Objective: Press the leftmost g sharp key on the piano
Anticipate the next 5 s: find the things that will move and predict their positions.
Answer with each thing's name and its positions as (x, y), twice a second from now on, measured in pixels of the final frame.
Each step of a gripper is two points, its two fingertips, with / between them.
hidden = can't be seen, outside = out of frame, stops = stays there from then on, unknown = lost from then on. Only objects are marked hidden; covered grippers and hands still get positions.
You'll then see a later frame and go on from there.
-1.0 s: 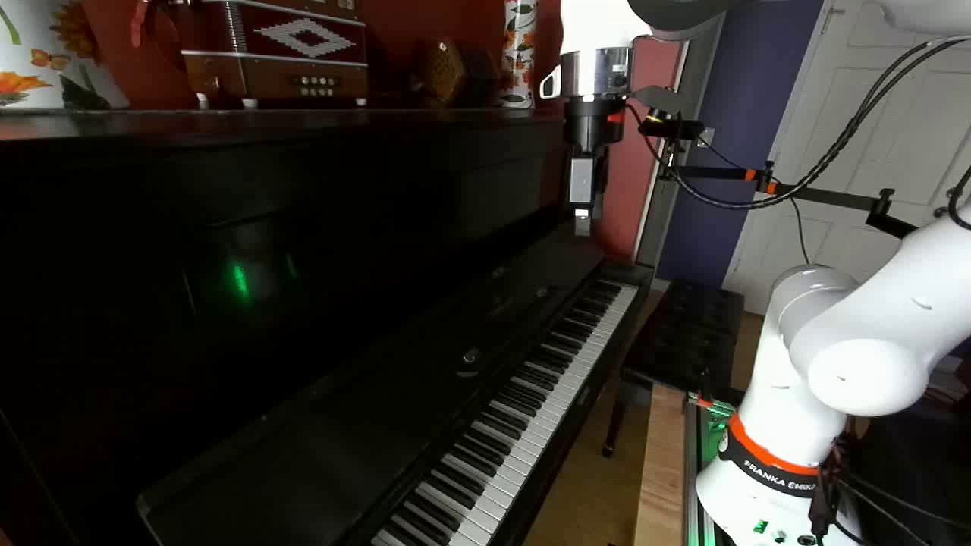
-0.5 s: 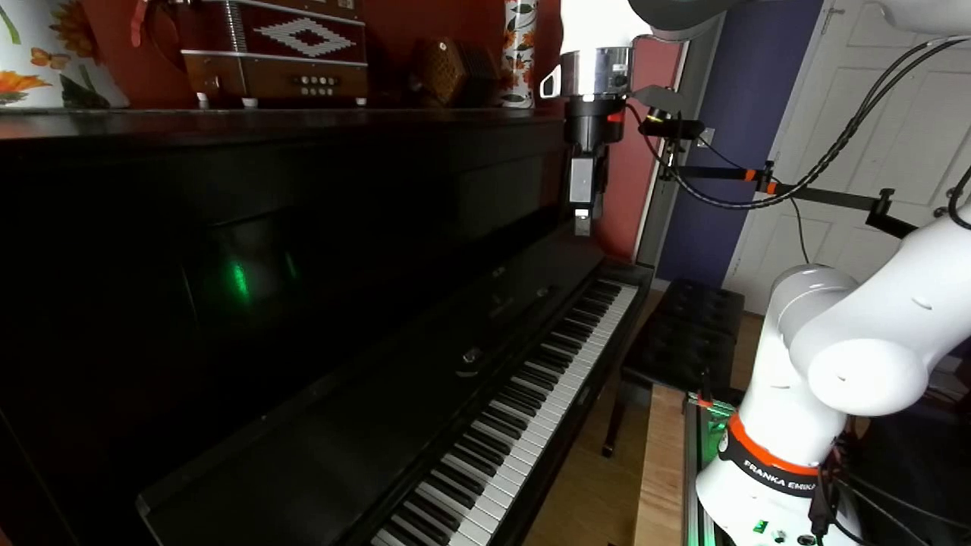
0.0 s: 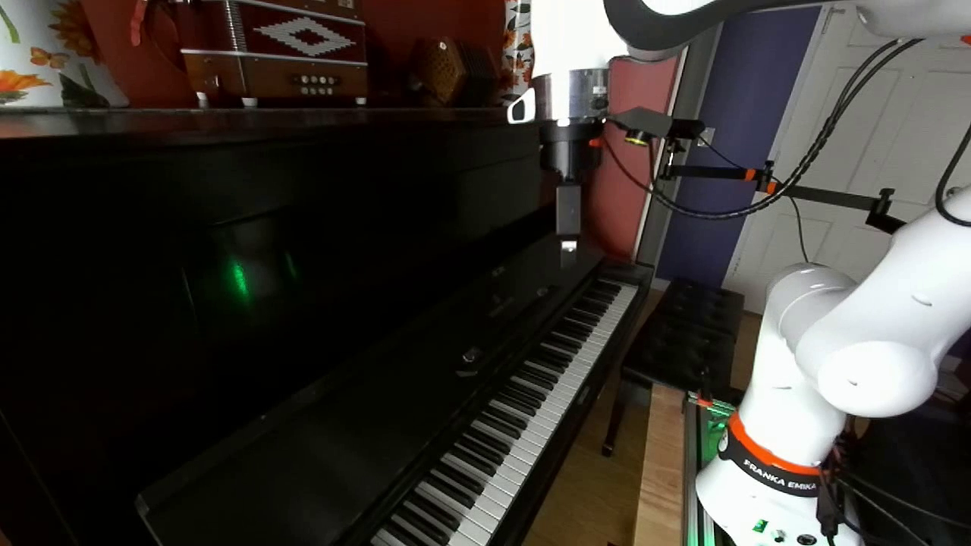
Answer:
gripper: (572, 247)/(570, 267) (508, 378)/(524, 421) (500, 390)/(516, 434) (445, 454)/(448, 509) (437, 477)/(435, 534) (438, 484)/(432, 534) (432, 512)/(428, 531) (426, 523)/(426, 524) stops

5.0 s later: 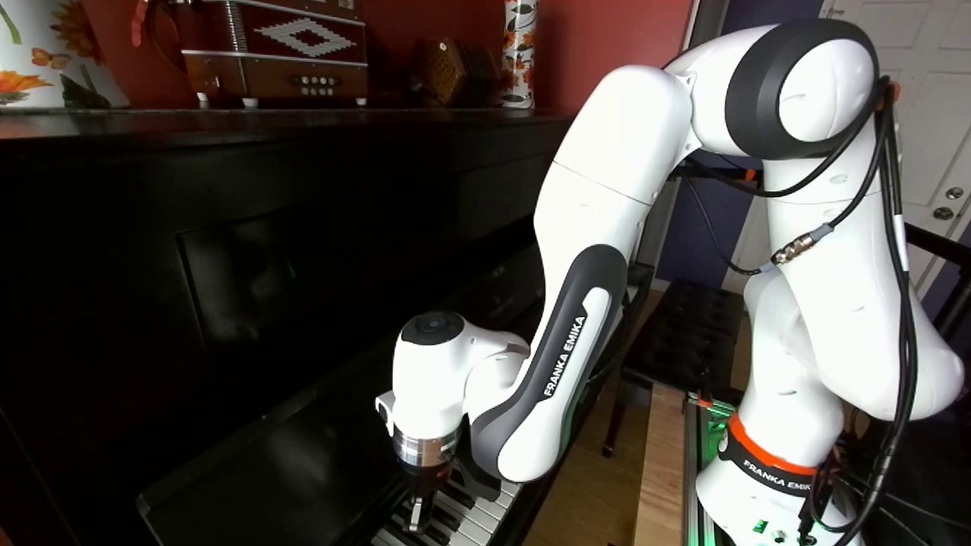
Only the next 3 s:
gripper: (420, 525)/(420, 526) (420, 527)/(420, 527) (417, 522)/(416, 523) (414, 497)/(410, 512) (432, 465)/(428, 513) (435, 400)/(442, 454) (428, 335)/(441, 384)

